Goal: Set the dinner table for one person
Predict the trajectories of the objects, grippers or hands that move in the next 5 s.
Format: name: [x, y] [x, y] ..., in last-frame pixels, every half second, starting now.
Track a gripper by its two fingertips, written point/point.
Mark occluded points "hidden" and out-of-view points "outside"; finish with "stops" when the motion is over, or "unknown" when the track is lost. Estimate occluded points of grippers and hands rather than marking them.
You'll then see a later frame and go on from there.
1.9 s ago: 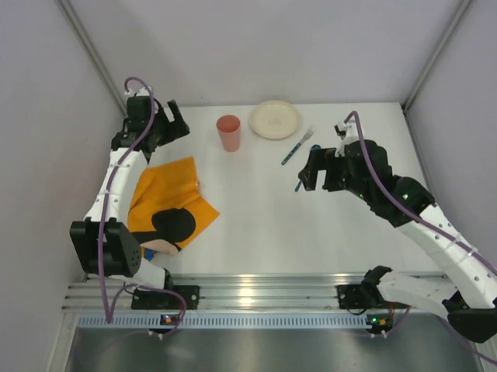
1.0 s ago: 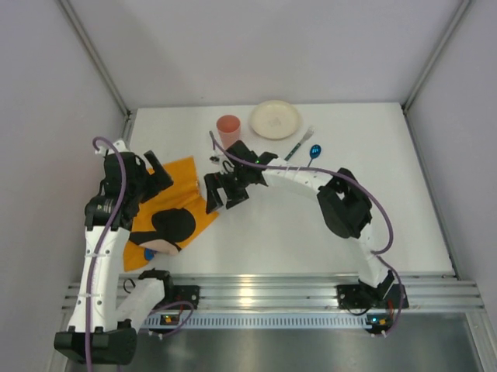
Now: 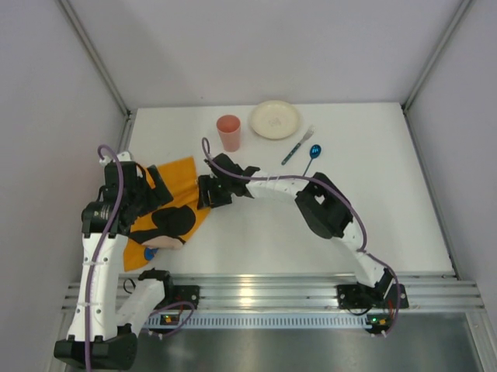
orange Mickey Mouse placemat: [163, 208] [164, 208] [216, 214] [258, 219] [260, 219] [260, 208] [248, 218] [245, 220] [245, 220] [249, 218] [250, 213]
robot's left gripper: [144, 207]/[169, 194] [143, 210]/[168, 198] [145, 218]/[170, 205] [181, 229]/[201, 216] [212, 231]/[221, 225] [208, 209]/[208, 209] [160, 199]/[169, 197] [157, 187]/[180, 178] [182, 216]/[201, 206] [189, 229]/[205, 219] [165, 229]/[183, 217]
robot's right gripper: [198, 209]/[211, 207] [195, 207]/[196, 207] [291, 212]/[291, 212] [329, 236]/[330, 236] [331, 232]/[332, 232] [342, 229]/[342, 229] [329, 249]/[330, 249] [297, 209]/[322, 208] [270, 179]/[271, 179] [278, 174]/[278, 174] [299, 166]/[299, 166]

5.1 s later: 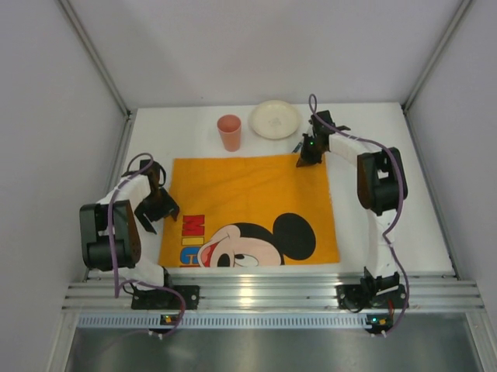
orange Mickey Mouse placemat: [250, 211] [247, 213] [247, 213] [247, 213] [236, 211] [221, 211] stops
blue spoon: hidden hidden [316, 166] hidden [316, 166] [316, 166] [316, 166] [313, 166] [316, 172] [285, 198] [274, 214]
robot's left gripper: [156, 232]/[174, 220] [156, 206]/[174, 192] [157, 215]/[174, 204] [162, 204]/[170, 200] [153, 195]/[153, 195] [139, 203]/[139, 203] [154, 203]/[154, 203] [146, 200]/[154, 197] [142, 200]/[157, 193] [143, 199]/[157, 191] [139, 198]/[153, 190]
robot's right gripper: [298, 166]/[298, 166] [284, 166]/[295, 168] [297, 143]/[313, 146] [308, 162]/[324, 164] [319, 167]/[335, 169] [317, 170]/[329, 172] [311, 159]/[321, 161] [313, 159]/[314, 159] [318, 162]/[318, 162] [277, 189]/[277, 189] [271, 202]/[276, 202]

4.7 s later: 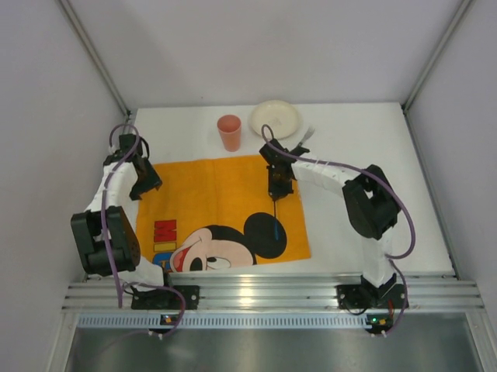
orange Mickey Mouse placemat: [222, 211] [222, 211] [222, 211] [222, 211] [222, 211] [233, 212] [248, 210] [254, 207] stops
blue spoon: [275, 212] [273, 215] [273, 215] [273, 215] [272, 214] [285, 219] [303, 217] [307, 212] stops
robot's left gripper: [142, 198]/[156, 189] [140, 202]/[154, 194] [146, 209]/[160, 200] [146, 208]/[160, 200] [145, 208]/[158, 200] [148, 207]/[161, 199] [167, 210]/[180, 203] [179, 226]/[191, 221] [183, 206]/[196, 200] stops
robot's right gripper: [274, 198]/[275, 198] [270, 198]/[281, 199] [311, 188]/[320, 190] [296, 185]/[311, 187] [287, 181]/[290, 182] [303, 188]/[303, 188] [323, 188]/[324, 188] [324, 179]/[332, 180] [308, 127]/[331, 133] [293, 140]/[311, 147] [293, 144]/[300, 146]

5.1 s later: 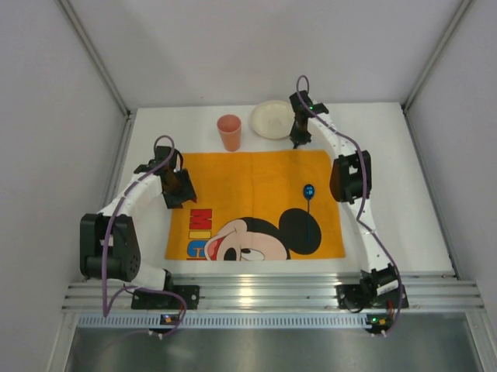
fork with teal handle: [298, 142] [316, 134] [332, 110] [334, 113] [320, 148] [318, 149] hidden [217, 185] [208, 201] [203, 210] [203, 210]
robot's left gripper: [183, 206]/[195, 201] [183, 202]/[196, 197] [190, 159]/[213, 150] [281, 141]/[306, 147] [294, 156]/[315, 168] [303, 166]/[304, 167] [293, 168]/[294, 169] [209, 207]/[210, 207] [205, 224]/[206, 224] [195, 222]/[211, 219] [195, 202]/[210, 199]
robot's right gripper: [296, 144]/[298, 145] [309, 137]/[310, 138] [334, 109]/[335, 109] [329, 117]/[330, 117] [311, 151]/[312, 152] [312, 150]/[313, 151] [299, 135]/[323, 148] [304, 119]/[325, 134] [300, 126]/[322, 139] [297, 132]/[318, 145] [290, 126]/[308, 139]

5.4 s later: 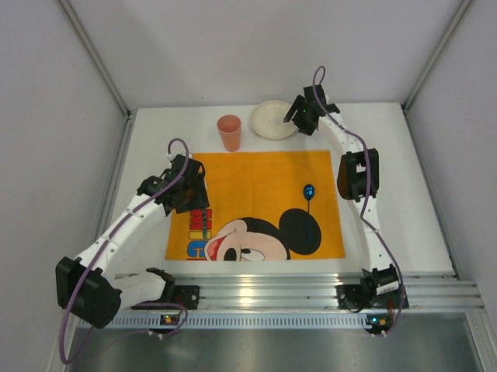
cream plate: [275, 119] [269, 118] [288, 101] [278, 135] [262, 178] [249, 213] stops
pink cup: [229, 133] [229, 133] [229, 133] [229, 133] [229, 133] [229, 133] [237, 132] [247, 131] [267, 159] [288, 154] [304, 153]
robot's left gripper: [192, 207]/[206, 204] [189, 210]/[203, 207] [199, 192]/[215, 190] [188, 146]/[214, 141] [188, 134]/[212, 126] [204, 132]/[225, 125] [222, 132]/[223, 131] [236, 128]/[237, 128] [257, 153]/[259, 153] [226, 137]/[254, 137] [197, 160]/[226, 158]
robot's right gripper: [284, 122]/[298, 131] [289, 128]/[289, 128] [315, 110]/[315, 110] [292, 194]/[293, 194] [278, 208]/[279, 208] [280, 192]/[302, 191] [297, 179]/[322, 179] [263, 126]/[288, 126] [273, 160]/[275, 160] [297, 145]/[299, 145] [318, 156]/[320, 156]

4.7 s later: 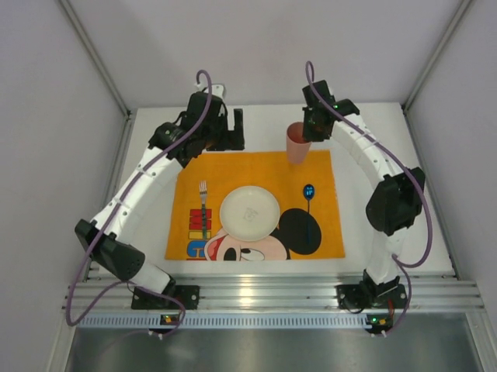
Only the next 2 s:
pink cup: [298, 143] [307, 160] stops
robot's left gripper: [213, 141]/[242, 141] [194, 161]/[223, 158] [195, 161]/[224, 159] [190, 165]/[217, 160] [175, 185]/[202, 179]
robot's right gripper: [309, 140]/[311, 140] [318, 158]/[320, 158] [309, 154]/[336, 156] [332, 148]/[362, 153] [342, 212]/[368, 217]

